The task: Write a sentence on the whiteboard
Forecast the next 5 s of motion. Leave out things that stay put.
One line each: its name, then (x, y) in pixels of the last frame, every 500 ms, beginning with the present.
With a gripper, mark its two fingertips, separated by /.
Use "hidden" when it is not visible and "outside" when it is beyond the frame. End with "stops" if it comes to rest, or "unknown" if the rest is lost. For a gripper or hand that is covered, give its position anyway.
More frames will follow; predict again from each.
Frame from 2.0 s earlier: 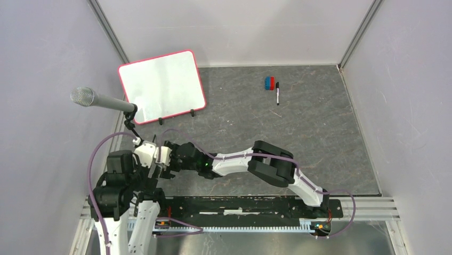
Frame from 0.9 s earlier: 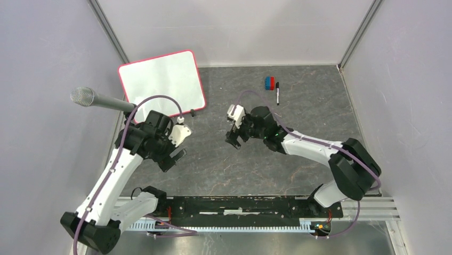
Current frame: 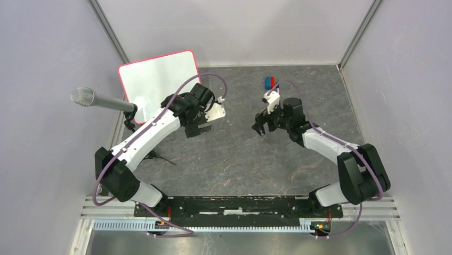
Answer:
red-framed whiteboard: (163, 87) (163, 87) (163, 87) (165, 87) (167, 88) (176, 92) (199, 99) (216, 105) stops
robot's left gripper: (184, 111)/(191, 131) (198, 114)/(190, 129) (201, 115)/(192, 123) (195, 115)/(188, 122) (196, 114)/(193, 116) (213, 118)/(210, 119) (244, 135)/(241, 136) (259, 143)/(241, 150) (250, 136)/(245, 157) (225, 109)/(239, 124) (223, 106)/(239, 119)
robot's right gripper: (252, 127)/(265, 116) (270, 121)/(285, 112) (274, 123)/(289, 113) (275, 123)/(290, 114) (275, 123)/(290, 115) (276, 124)/(290, 116) (285, 123)/(300, 116) (288, 120)/(304, 112) (276, 125)/(292, 118) (251, 140)/(262, 132) (241, 136)/(249, 129)

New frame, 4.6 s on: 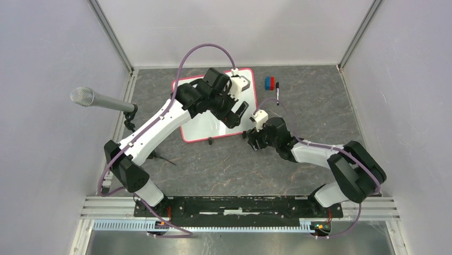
red-framed whiteboard: (216, 105) (216, 105) (216, 105) (219, 107) (223, 110) (226, 112) (226, 112) (227, 114) (231, 122) (231, 131) (230, 135)
robot's right gripper: (248, 141)/(259, 133) (239, 135)/(247, 129) (240, 132)/(245, 128) (243, 130)/(245, 129) (250, 136)/(252, 135) (255, 141)/(262, 134) (255, 143)/(261, 138) (256, 140)/(258, 139) (262, 150)/(265, 149) (264, 158)/(266, 156) (262, 164)/(267, 160)

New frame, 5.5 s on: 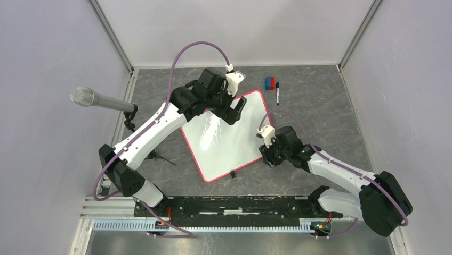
red-framed whiteboard: (230, 135) (230, 135) (233, 138) (234, 141) (235, 143) stops
robot's left gripper: (223, 105)/(239, 117) (223, 104)/(239, 117) (223, 104)/(240, 116) (223, 103)/(240, 116) (224, 102)/(240, 115) (224, 98)/(240, 111) (224, 97)/(240, 109) (224, 91)/(241, 103) stops
robot's right gripper: (263, 161)/(269, 155) (264, 155)/(265, 154) (267, 159)/(267, 159) (269, 161)/(269, 161) (268, 166)/(268, 166) (265, 167)/(268, 154) (282, 115)/(292, 101) (286, 100)/(297, 93) (272, 95)/(281, 90) (274, 98)/(282, 94) (277, 98)/(282, 96)

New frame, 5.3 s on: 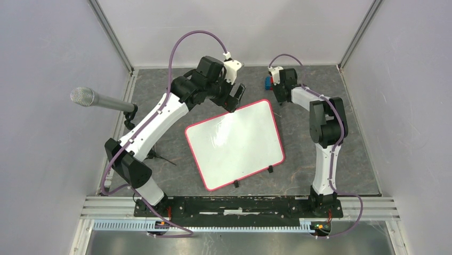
white marker pen: (278, 94) (279, 94) (280, 95) (285, 101) (292, 96) (286, 98) (274, 123) (269, 131) (267, 134) (262, 130) (256, 130)
black marker cap: hidden hidden (275, 87) (280, 94) (285, 87) (278, 88) (265, 116) hidden hidden hidden (244, 131)
robot's left gripper: (222, 94)/(239, 105) (222, 93)/(239, 104) (221, 94)/(238, 105) (223, 95)/(240, 107) (226, 94)/(240, 109) (230, 95)/(234, 121) (254, 108)/(243, 129) (256, 117)/(253, 121) (248, 131)/(248, 132) (245, 134)/(245, 135) (245, 134)/(246, 135)
robot's right gripper: (280, 99)/(283, 97) (282, 100)/(285, 98) (284, 100)/(284, 100) (290, 106)/(290, 106) (298, 101)/(298, 101) (294, 103)/(294, 103) (278, 127)/(278, 127) (271, 135)/(271, 135) (273, 126)/(279, 113) (271, 125)/(274, 108) (264, 124)/(264, 113)

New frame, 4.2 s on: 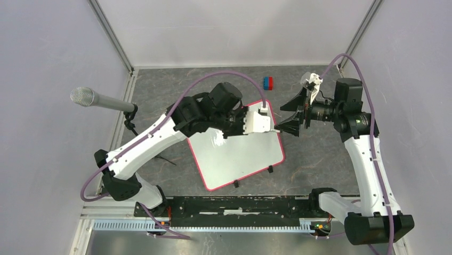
white marker pen: (266, 130) (259, 130) (255, 130) (254, 129) (253, 127) (253, 128) (253, 129) (253, 129) stops
robot's right gripper: (275, 125)/(280, 108) (268, 130)/(268, 114) (262, 126)/(263, 118) (261, 131)/(260, 124) (259, 128)/(258, 123) (256, 129)/(256, 125) (255, 130)/(255, 126) (255, 132)/(254, 127) (254, 131)/(254, 126) (254, 129)/(254, 125) (254, 126)/(254, 125)

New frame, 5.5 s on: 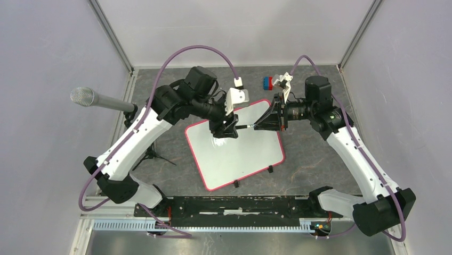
white marker pen: (250, 126) (251, 127) (251, 127) (270, 117) (295, 104) (318, 92) (324, 90) (329, 87) (331, 86) (320, 89) (314, 91)
black marker cap: (242, 127) (243, 128) (243, 127) hidden hidden hidden hidden hidden hidden hidden (301, 161)
robot's left gripper: (236, 123)/(238, 136) (240, 124)/(241, 132) (241, 127)/(241, 130) (238, 124)/(238, 124) (246, 141)/(246, 141) (290, 164)/(290, 164) (303, 161)/(303, 161) (299, 160)/(301, 165) (298, 157)/(302, 167) (288, 127)/(293, 140) (211, 120)/(217, 136)
robot's right gripper: (254, 126)/(254, 125) (254, 127)/(254, 126) (254, 126)/(255, 126) (267, 111)/(267, 110) (297, 92)/(298, 92) (319, 92)/(319, 92) (335, 86)/(336, 86) (334, 87)/(335, 87) (333, 88)/(334, 88) (329, 84)/(330, 83) (300, 97)/(301, 97)

